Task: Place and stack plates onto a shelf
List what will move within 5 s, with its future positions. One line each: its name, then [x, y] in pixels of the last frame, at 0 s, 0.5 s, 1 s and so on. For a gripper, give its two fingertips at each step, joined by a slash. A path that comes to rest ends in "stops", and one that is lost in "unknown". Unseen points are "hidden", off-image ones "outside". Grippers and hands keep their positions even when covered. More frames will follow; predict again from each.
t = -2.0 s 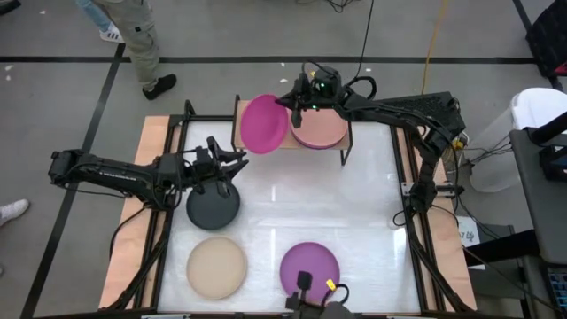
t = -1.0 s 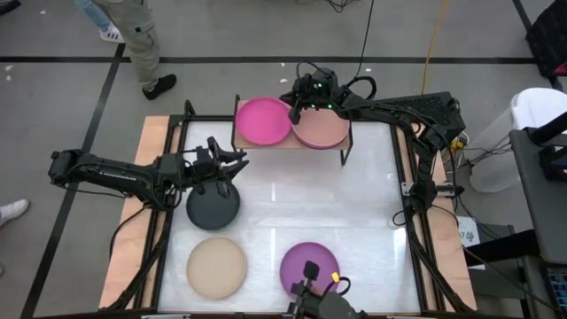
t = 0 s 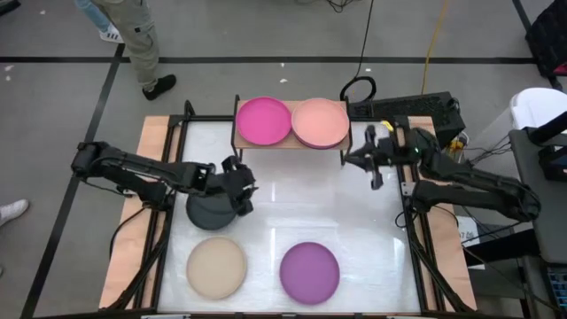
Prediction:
dark grey plate: [213, 204] [213, 204] [213, 204] [213, 204] [213, 204] [214, 201] [217, 195] [239, 173] [271, 137] [273, 118] [269, 118]
robot's left gripper: [256, 181]/[258, 188] [247, 199]/[249, 205] [242, 209]/[246, 220] [238, 214]/[244, 224] [232, 214]/[238, 224] [229, 210]/[235, 219] [231, 212]/[231, 213] [240, 191]/[240, 192] [270, 172]/[270, 172] [270, 124]/[270, 124] [266, 127]/[266, 128]
robot's right gripper: [344, 157]/[343, 155] [349, 176]/[348, 171] [349, 176]/[347, 168] stops

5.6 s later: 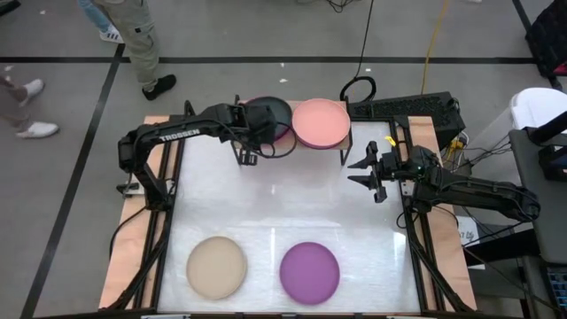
robot's left gripper: [258, 135]/[258, 141] [256, 133]/[258, 146] [268, 144]/[272, 153] [272, 160]/[276, 169] [273, 162]/[277, 171] [273, 164]/[276, 173] [271, 163]/[275, 172] [267, 160]/[271, 168] [253, 158]/[257, 166] [245, 158]/[248, 166] [245, 158]/[249, 166]
robot's right gripper: [348, 175]/[347, 167] [347, 177]/[346, 169] [347, 190]/[345, 182] [339, 195]/[337, 187] [335, 213]/[333, 205] [330, 216]/[328, 208] [324, 226]/[322, 218] [314, 235]/[312, 227] [314, 236]/[312, 228] [315, 240]/[312, 232] [317, 246]/[313, 235]

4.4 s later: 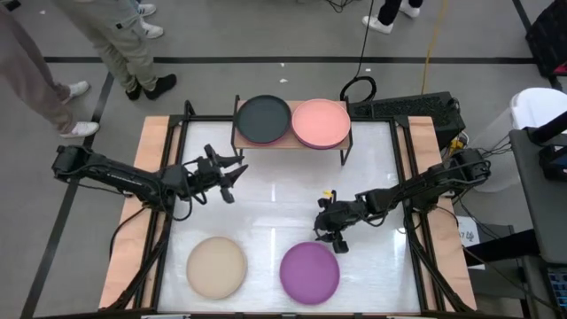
purple plate: [309, 273] [309, 273] [310, 272] [312, 265] [303, 217] [279, 135] [262, 116] stops
robot's left gripper: [245, 158]/[248, 166] [245, 158]/[249, 166] [245, 159]/[249, 167] [246, 159]/[249, 167] [244, 157]/[247, 165] [227, 144]/[230, 152] [229, 148]/[232, 157] [230, 151]/[233, 159] [243, 163]/[246, 171] [255, 177]/[257, 185] [257, 180]/[259, 189]
robot's right gripper: [314, 239]/[312, 231] [317, 245]/[313, 235] [313, 249]/[310, 238] [309, 243]/[309, 242] [299, 190]/[299, 190] [287, 100]/[287, 100] [275, 90]/[275, 90] [276, 96]/[278, 92] [299, 132]/[299, 123] [331, 171]/[330, 162] [333, 177]/[332, 168]

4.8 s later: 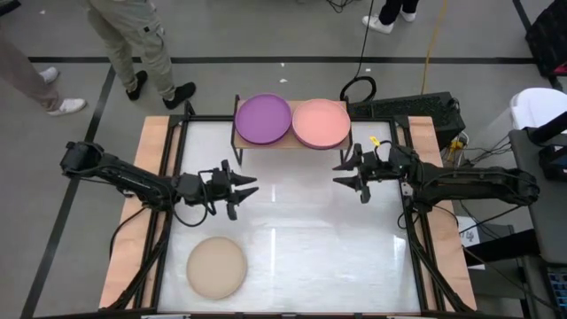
beige plate: [216, 268] [216, 268] [216, 268] [216, 268] [216, 268] [216, 268] [216, 268] [229, 260] [256, 218] [263, 152] [266, 113]
robot's left gripper: [257, 180]/[259, 188] [259, 185]/[260, 193] [255, 205]/[255, 214] [249, 222]/[248, 231] [248, 229]/[247, 237] [246, 234]/[245, 242] [226, 237]/[225, 245] [230, 233]/[230, 234] [252, 185]/[252, 185] [243, 101]/[243, 101] [243, 100]/[244, 100]

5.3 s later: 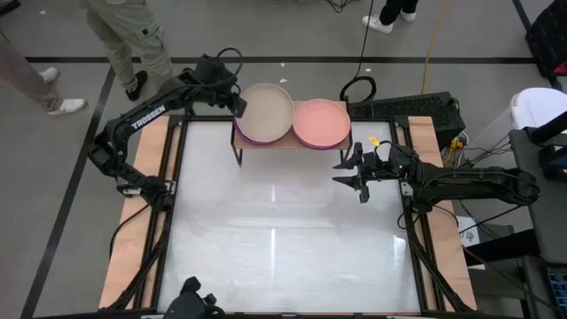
robot's left gripper: [242, 101]/[243, 102] [239, 97]/[245, 101] [231, 84]/[237, 90] [234, 109]/[234, 111] [227, 137]/[227, 137] [224, 152]/[224, 152] [227, 166]/[227, 166] [230, 173]/[230, 173] stops
robot's right gripper: [333, 177]/[332, 168] [333, 177]/[332, 168] [333, 178]/[332, 169] [350, 171]/[350, 161] [362, 165]/[364, 156] [364, 163]/[365, 157] [361, 163]/[361, 163] [354, 168]/[354, 168] stops

